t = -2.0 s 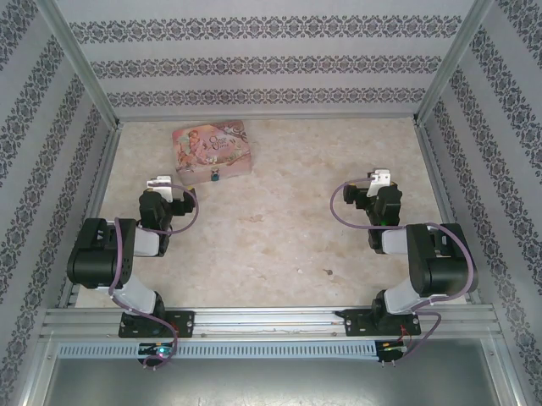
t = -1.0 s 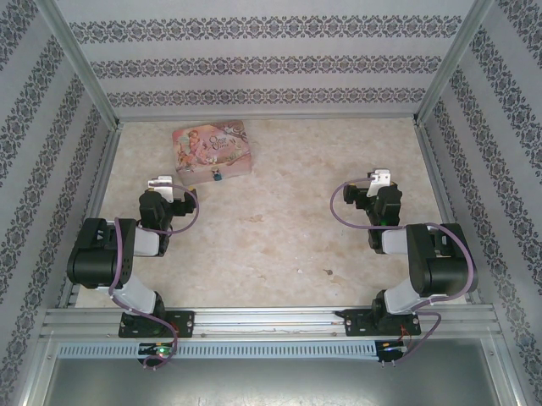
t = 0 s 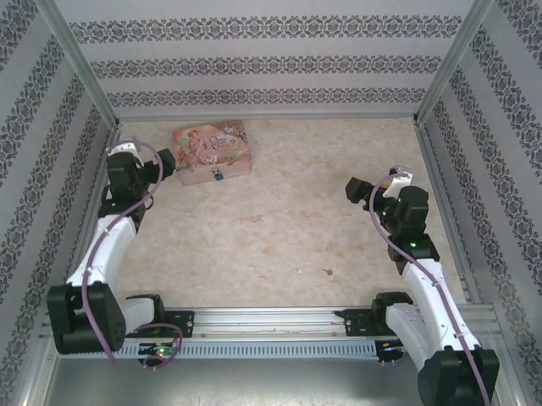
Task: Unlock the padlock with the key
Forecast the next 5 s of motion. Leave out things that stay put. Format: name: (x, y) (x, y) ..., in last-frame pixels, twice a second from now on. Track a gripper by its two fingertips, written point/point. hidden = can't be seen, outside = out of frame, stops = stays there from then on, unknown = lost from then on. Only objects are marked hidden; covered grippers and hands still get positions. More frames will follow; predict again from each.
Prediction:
pink illustrated tin box: (212, 152) (212, 152) (218, 155) (226, 158) (240, 167) (258, 179) stops
small blue padlock: (218, 175) (218, 175) (222, 178) (227, 182) (237, 192) (250, 205) stops
robot's left gripper: (137, 164)/(165, 154) (157, 159)/(177, 144) (172, 157)/(188, 143) (181, 160)/(195, 151) (209, 164)/(222, 162) (224, 171)/(237, 170) (211, 150)/(229, 150) (193, 197)/(212, 192) (198, 227)/(215, 218) stops
robot's right gripper: (353, 178)/(378, 185) (341, 194)/(362, 202) (338, 198)/(358, 207) (335, 198)/(355, 206) (333, 199)/(353, 207) (333, 202)/(353, 210) (334, 206)/(354, 214) (329, 239)/(346, 247) (326, 265)/(339, 267) (324, 267)/(334, 269) (326, 272)/(334, 274)

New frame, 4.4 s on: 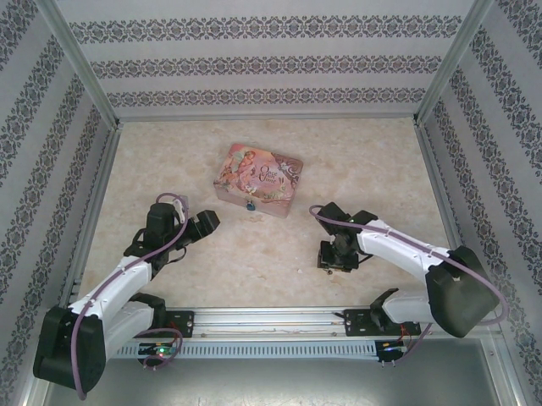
small metal key: (328, 271) hidden hidden hidden hidden (309, 218) (305, 211) (304, 211) (303, 211) (296, 208) (288, 206)
robot's left gripper: (202, 226)/(218, 218) (201, 225)/(217, 216) (200, 224)/(217, 216) (200, 224)/(216, 216) (202, 212)/(217, 205) (229, 199)/(241, 198) (278, 205)/(288, 207) (295, 209)/(304, 211) (297, 208)/(303, 210) (299, 208)/(300, 208) (285, 202)/(285, 202)
robot's right gripper: (324, 267)/(335, 269) (326, 272)/(334, 273) (329, 274)/(334, 275) (332, 275)/(332, 275) (320, 252)/(320, 252) (310, 221)/(310, 221) (304, 215)/(304, 215) (302, 216)/(302, 216) (302, 216)/(302, 216) (301, 215)/(302, 215) (305, 209)/(313, 208)

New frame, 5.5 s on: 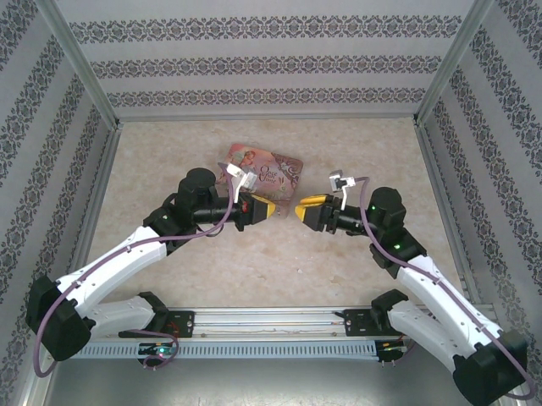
small metal key: (277, 211) (277, 215) (277, 215) (276, 215) (279, 209) (264, 206) (261, 204) (257, 203) (253, 201) (247, 198) (250, 196)
robot's left gripper: (274, 207)/(274, 207) (275, 210)/(275, 211) (275, 211)/(275, 211) (272, 207)/(275, 211) (224, 183)/(235, 178) (226, 201)/(235, 184) (249, 207)/(256, 192) (251, 201)/(253, 197) (250, 196)/(250, 196) (240, 190)/(240, 190) (248, 185)/(249, 185)
robot's right gripper: (296, 209)/(300, 203) (282, 217)/(285, 213) (278, 217)/(279, 215) (277, 216)/(277, 216) (282, 212)/(282, 212) (271, 208)/(271, 208) (261, 203)/(261, 203) (259, 204)/(259, 204) (258, 207)/(260, 202) (271, 204)/(284, 186) (279, 196)/(286, 191)

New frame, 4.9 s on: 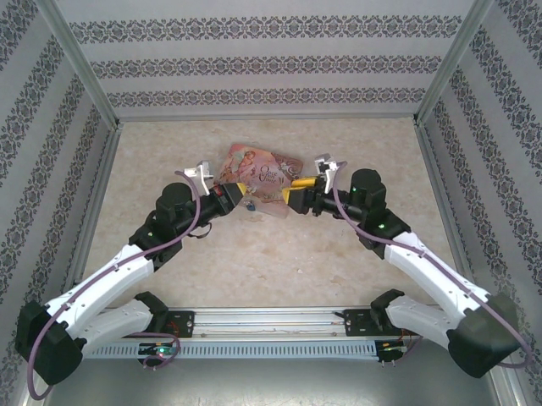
small metal key: (248, 195) (258, 202) (257, 201) (257, 201) (257, 201) (257, 205) (263, 200) (269, 196) stops
robot's left gripper: (245, 187)/(245, 187) (260, 189)/(260, 189) (260, 188)/(260, 188) (259, 188)/(259, 188) (259, 188)/(259, 188) (245, 186)/(252, 186) (217, 212)/(235, 209) (214, 224)/(234, 219) (215, 224)/(235, 219) (222, 221)/(237, 217) (234, 212)/(248, 212)
robot's right gripper: (283, 191)/(292, 185) (268, 201)/(272, 198) (260, 205)/(262, 203) (259, 205)/(260, 204) (258, 206)/(259, 206) (262, 209)/(262, 209) (278, 209)/(278, 209) (272, 193)/(272, 193) (271, 193)/(271, 193) stops

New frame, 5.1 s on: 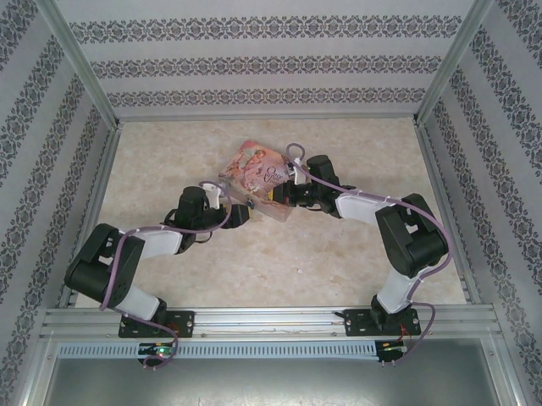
robot's left gripper: (235, 210)/(250, 210) (241, 208)/(252, 209) (245, 204)/(255, 206) (246, 205)/(254, 207) (245, 202)/(253, 204) (247, 203)/(254, 204) (249, 204)/(255, 206) (251, 206)/(256, 207) stops

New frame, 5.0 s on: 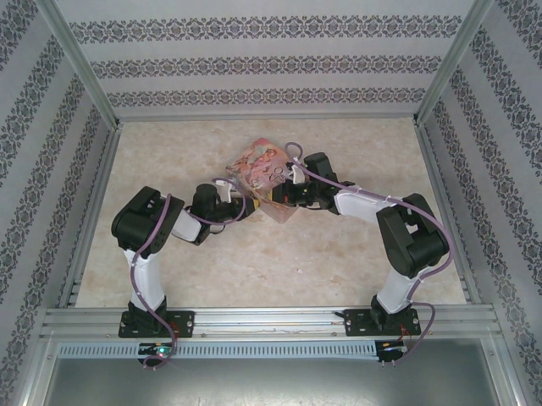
pink illustrated tin box: (268, 179) (268, 184) (273, 188) (277, 188) (279, 189) (279, 189) (279, 188) (279, 188) (278, 187) (278, 186) (277, 183)
small metal key: (267, 194) (275, 202) (275, 230) (280, 229) (280, 227) (276, 227) (276, 226) (276, 225) (275, 224) (272, 223) (269, 218)
robot's left gripper: (253, 203)/(257, 203) (254, 210)/(257, 209) (258, 218)/(261, 217) (263, 218)/(266, 217) (264, 219)/(267, 218) (265, 219)/(268, 217) (265, 219)/(268, 217) (265, 219)/(268, 217) (266, 218)/(269, 216) (265, 216)/(269, 214) (265, 212)/(268, 210)
robot's right gripper: (270, 197)/(270, 198) (279, 203)/(279, 203) (276, 239)/(276, 239) (279, 235)/(279, 235) (278, 233)/(279, 232) (276, 232)/(276, 232) (277, 230)/(277, 230) (276, 228)/(276, 228) (276, 226)/(276, 226) (274, 223)/(274, 223) (271, 217)/(271, 217)

